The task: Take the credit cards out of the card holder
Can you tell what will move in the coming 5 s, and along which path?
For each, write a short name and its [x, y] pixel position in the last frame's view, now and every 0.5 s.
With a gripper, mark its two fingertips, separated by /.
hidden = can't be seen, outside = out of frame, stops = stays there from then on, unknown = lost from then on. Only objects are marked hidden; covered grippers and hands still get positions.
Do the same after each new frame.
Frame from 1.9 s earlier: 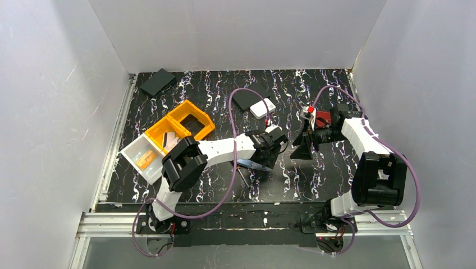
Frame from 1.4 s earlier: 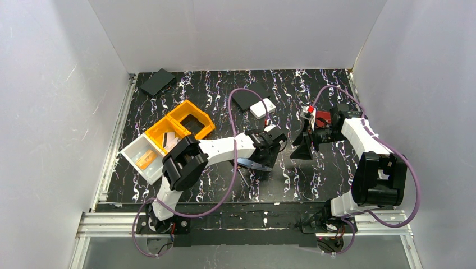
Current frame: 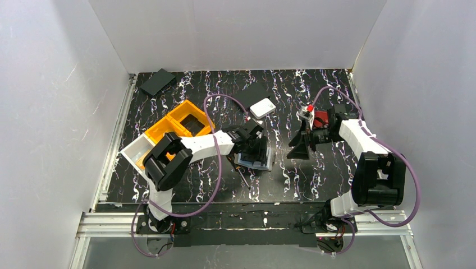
black credit card: hidden hidden hidden hidden hidden hidden hidden hidden hidden [253, 156] [260, 150]
robot's left gripper: [256, 161]/[265, 162] [261, 163]/[268, 163] [262, 164]/[266, 163] [262, 163]/[266, 163] [256, 166]/[264, 166] [249, 164]/[261, 167] [253, 158]/[261, 161] [252, 159]/[256, 161] [253, 159]/[253, 159] [254, 158]/[254, 158] [259, 152]/[259, 152]
robot's right gripper: [286, 156]/[288, 145] [278, 154]/[280, 148] [274, 152]/[275, 152] [269, 156]/[270, 156] [265, 161]/[266, 160] [261, 157]/[262, 157] [260, 155]/[260, 155] [259, 157]/[260, 157] [260, 158]/[261, 157] [267, 151]/[268, 148] [268, 151]/[269, 149]

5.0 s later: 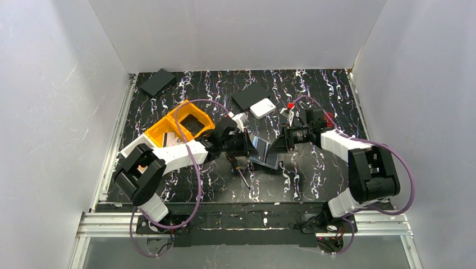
card holder with clear sleeves: [264, 154] [265, 152] [265, 147] [265, 144] [268, 144] [270, 141] [272, 140] [272, 144] [272, 149] stops
black credit card: [260, 149] [262, 148] [263, 145] [264, 142] [266, 141] [267, 139] [268, 140] [268, 143] [266, 148] stops
robot's left gripper: [258, 153]/[258, 153] [259, 152]/[259, 152] [260, 149]/[260, 149] [262, 147]/[262, 147] [264, 146]/[264, 146] [266, 145]/[266, 145] [267, 147]/[267, 147] [266, 153]/[266, 153] [263, 157]/[263, 157] [263, 154]/[265, 153] [266, 151]/[266, 151]
robot's right gripper: [267, 151]/[268, 149] [269, 147]/[271, 146] [270, 145]/[271, 145] [270, 144]/[271, 144] [271, 142]/[272, 143] [274, 139]/[274, 140] [275, 139]/[275, 139] [275, 147]/[276, 148] stops

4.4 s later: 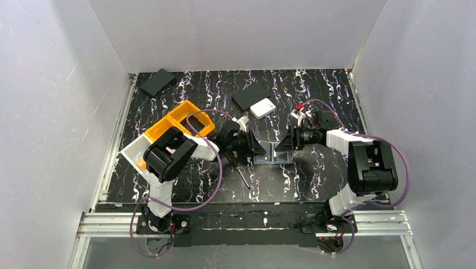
card holder with clear sleeves: [272, 153] [272, 151] [271, 149] [271, 146] [273, 143] [274, 141] [274, 140] stops
black credit card: [266, 152] [266, 149] [266, 147] [266, 144] [268, 141] [270, 140] [271, 139] stops
robot's left gripper: [263, 153]/[265, 152] [266, 150]/[266, 150] [266, 151]/[266, 151] [268, 142]/[268, 142] [270, 141]/[270, 141] [271, 140]/[271, 140] [272, 140]/[272, 140] [273, 139]/[273, 139] stops
robot's right gripper: [275, 149]/[279, 148] [275, 149]/[280, 148] [275, 146]/[279, 145] [277, 141]/[279, 140] [278, 139]/[278, 139] [278, 139]/[278, 139] [278, 139]/[278, 139] [278, 140]/[279, 139] [280, 138]/[280, 138] stops

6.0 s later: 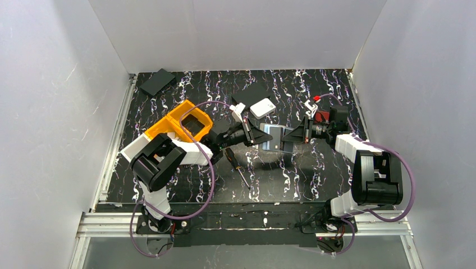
card holder with clear sleeves: [277, 138] [276, 138] [278, 138] [279, 139] [278, 139] [276, 139] [270, 140] [267, 149] [266, 155] stops
robot's left gripper: [272, 137]/[272, 137] [272, 136]/[272, 136] [273, 137]/[273, 137] [274, 137]/[274, 137] [272, 137]/[272, 137] [269, 136]/[269, 136] [263, 138]/[263, 138] [259, 149]/[259, 149] [252, 154]/[254, 153] [236, 136]/[249, 136] [239, 145]/[250, 146]

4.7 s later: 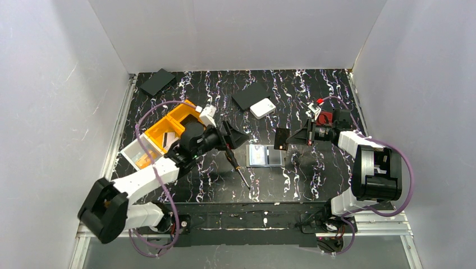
black credit card: [281, 138] [280, 141] [279, 141] [278, 142] [271, 142] [247, 134] hidden hidden [194, 125] stops
robot's left gripper: [234, 136]/[248, 137] [240, 145]/[252, 147] [265, 145]/[275, 148] [276, 145]/[278, 145] [270, 145]/[270, 145] [227, 130]/[227, 130] [197, 128]/[197, 128] [196, 123]/[196, 123] [194, 119]/[194, 119] stops

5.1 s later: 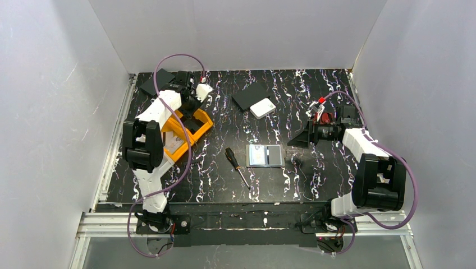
robot's left gripper: [190, 115]/[191, 116] [189, 115]/[195, 119] [204, 126]/[217, 125] [247, 154]/[255, 153] [249, 157]/[258, 158] [252, 158]/[260, 159] [254, 158]/[263, 158] [259, 158]/[266, 157] [267, 155]/[273, 154] [270, 159]/[277, 158] [274, 157]/[281, 156]
robot's right gripper: [288, 142]/[292, 138] [289, 142]/[293, 138] [290, 144]/[296, 138] [290, 144]/[293, 140] [275, 155]/[275, 154] [275, 158]/[275, 157] [275, 159]/[275, 159] [275, 159]/[275, 158] [276, 153]/[277, 153] [274, 149]/[277, 148] [272, 149]/[277, 149]

